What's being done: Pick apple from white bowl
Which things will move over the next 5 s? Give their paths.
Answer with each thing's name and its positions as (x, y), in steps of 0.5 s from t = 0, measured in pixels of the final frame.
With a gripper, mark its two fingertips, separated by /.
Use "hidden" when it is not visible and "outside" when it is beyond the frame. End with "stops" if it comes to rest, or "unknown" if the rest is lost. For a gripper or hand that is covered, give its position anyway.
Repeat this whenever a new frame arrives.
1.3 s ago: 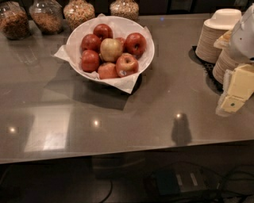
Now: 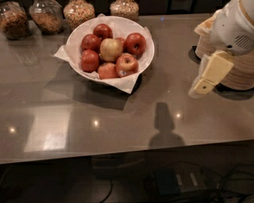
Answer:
robot gripper: (193, 95)/(196, 31) (171, 84)/(179, 26) (149, 74)/(161, 20) (131, 66)/(144, 19) (129, 68)/(143, 21) (123, 66)/(137, 25) (117, 65)/(131, 28) (115, 68)/(130, 34) (116, 72)/(130, 41) (117, 75)/(131, 46) (118, 76)/(131, 49)

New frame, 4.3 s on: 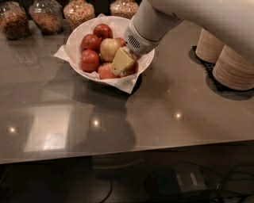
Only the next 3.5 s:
robot gripper: (117, 75)/(131, 45) (118, 75)/(131, 48) (118, 76)/(131, 51) (119, 77)/(131, 53) (119, 77)/(130, 55) (119, 77)/(129, 57) (118, 75)/(128, 57) (117, 74)/(127, 55)

